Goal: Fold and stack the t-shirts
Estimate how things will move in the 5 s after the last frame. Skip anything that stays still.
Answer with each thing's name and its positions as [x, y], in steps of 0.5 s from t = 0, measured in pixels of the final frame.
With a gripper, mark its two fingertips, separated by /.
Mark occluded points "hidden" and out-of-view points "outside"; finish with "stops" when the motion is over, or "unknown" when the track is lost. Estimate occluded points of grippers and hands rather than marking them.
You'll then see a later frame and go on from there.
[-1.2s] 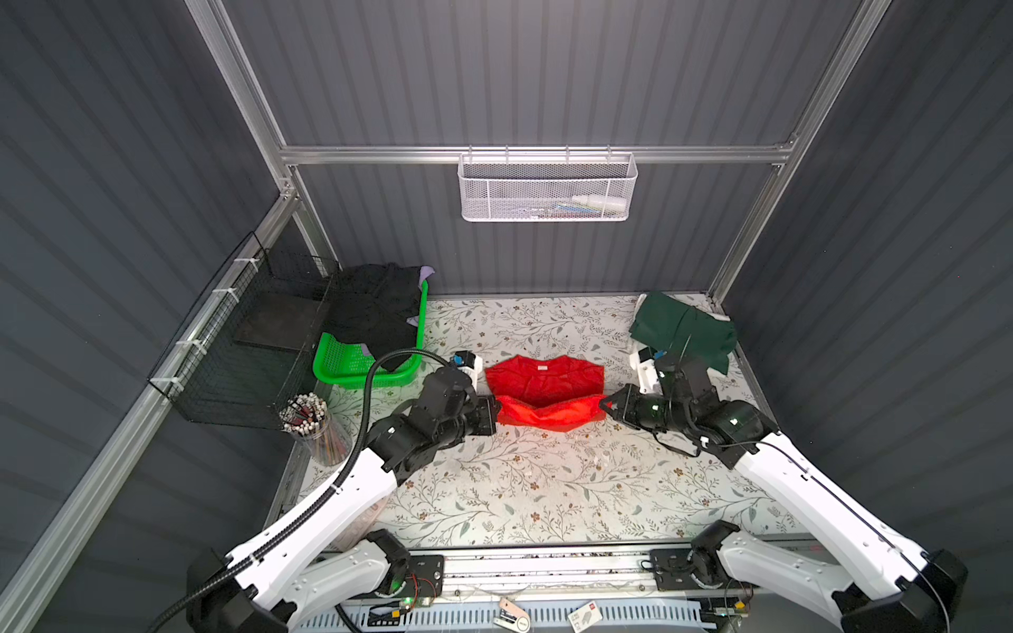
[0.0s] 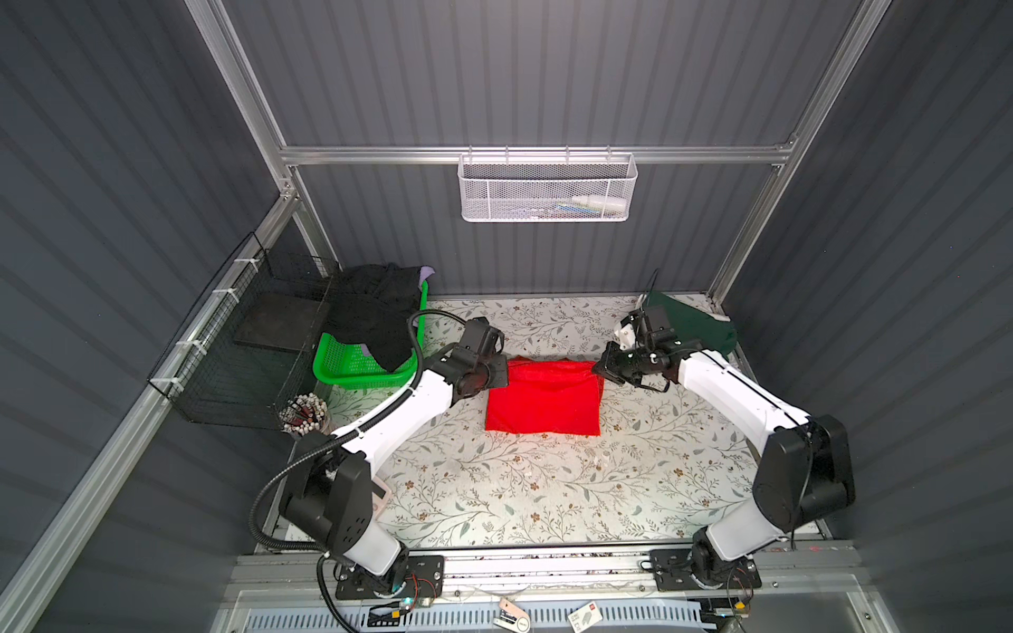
red t-shirt: [544, 397] [544, 396] [544, 394] [546, 391] [552, 381] [558, 372] [571, 356] [608, 316] [648, 312] [665, 316] [674, 322]
robot's left gripper: [496, 371]/[497, 371] [501, 360]/[504, 360] [478, 352]/[513, 351] [476, 369]/[511, 368] [477, 370]/[513, 370] [476, 374]/[511, 373] [476, 378]/[511, 378] [479, 387]/[514, 385] stops
robot's right gripper: [593, 370]/[594, 371] [589, 365]/[593, 367] [587, 367]/[610, 381] [586, 384]/[606, 397] [581, 385]/[599, 397] [585, 375]/[585, 376] [598, 326]/[599, 326] [628, 285]/[629, 285] [675, 276]/[677, 277] [706, 294]/[707, 294] [726, 307]/[727, 308]

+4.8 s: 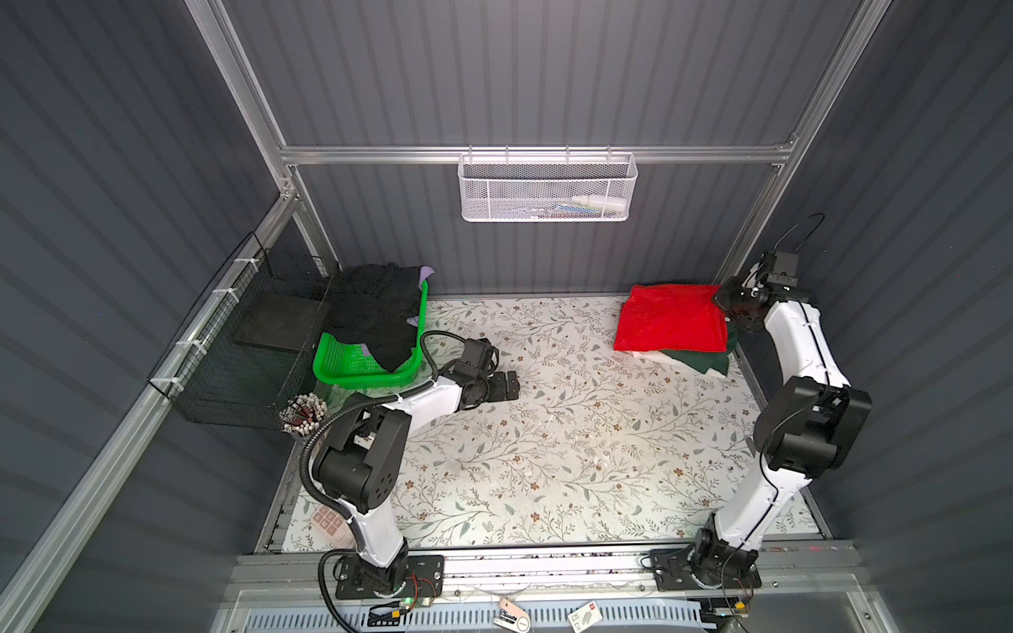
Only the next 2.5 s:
robot's left gripper: [485, 391]/[518, 387] [484, 391]/[518, 387] [476, 383]/[511, 380] [428, 363]/[468, 362] [395, 397]/[433, 397] [389, 388]/[427, 386]
robot's right gripper: [717, 301]/[718, 301] [726, 300]/[744, 316] [721, 302]/[752, 327] [683, 344]/[720, 360] [683, 359]/[720, 374] [679, 380]/[717, 393]

